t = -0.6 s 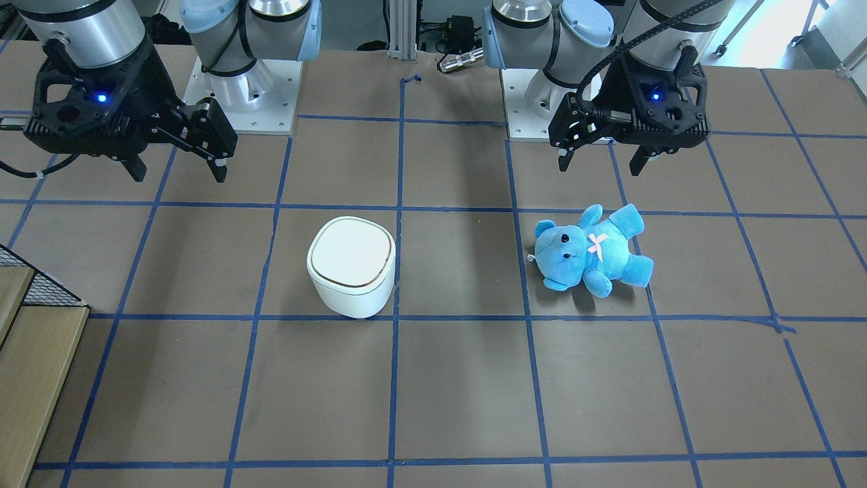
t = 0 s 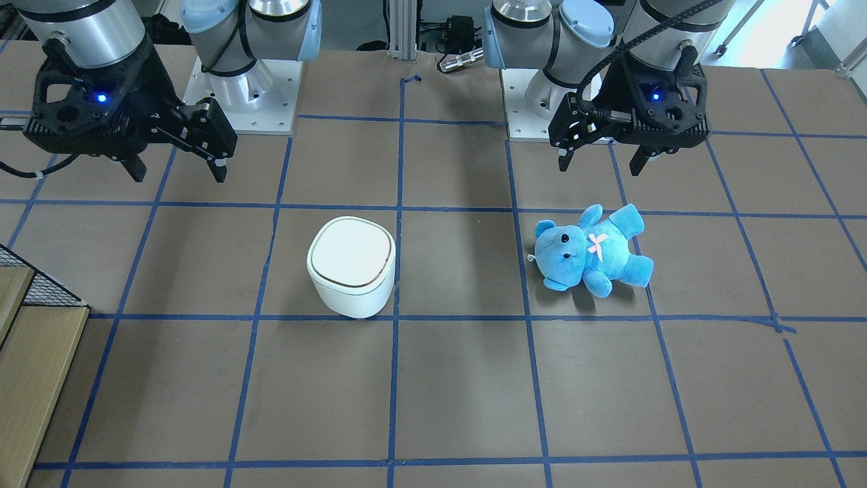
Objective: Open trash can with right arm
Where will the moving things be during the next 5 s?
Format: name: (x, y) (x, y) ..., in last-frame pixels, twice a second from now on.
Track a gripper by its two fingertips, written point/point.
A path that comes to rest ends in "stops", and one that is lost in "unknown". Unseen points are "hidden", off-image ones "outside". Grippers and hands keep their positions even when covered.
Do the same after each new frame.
robot's right gripper: (219, 175)/(142, 171) (219, 175)/(142, 171) (219, 175)/(143, 171) (224, 176)/(148, 171) (300, 177)/(246, 174) (307, 188)/(303, 188) (316, 228)/(316, 228) (327, 239)/(327, 239) (326, 232)/(326, 232) (318, 231)/(318, 231) (300, 205)/(299, 205)

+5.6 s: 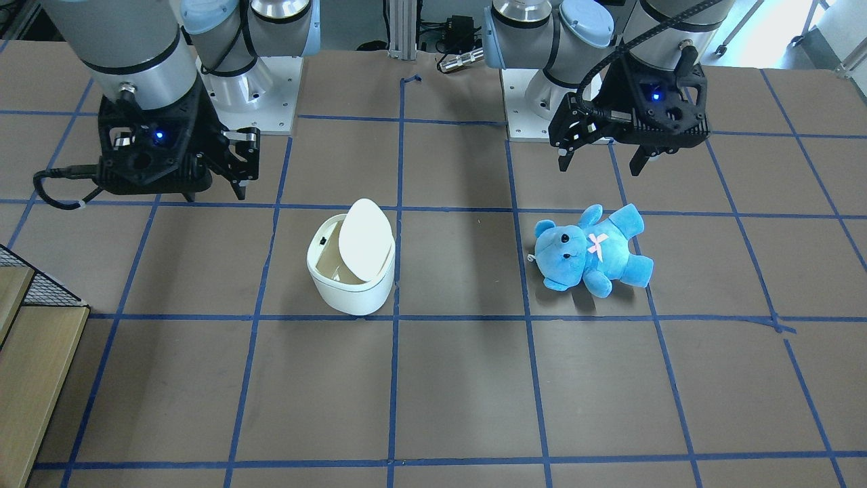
robot's right gripper: (237, 191)/(202, 192) (230, 192)/(150, 198) (199, 185)/(118, 186) (192, 165)/(118, 164) (199, 169)/(124, 166) (203, 171)/(126, 167) (205, 172)/(127, 168) (223, 169)/(149, 164) (220, 164)/(146, 160) stops

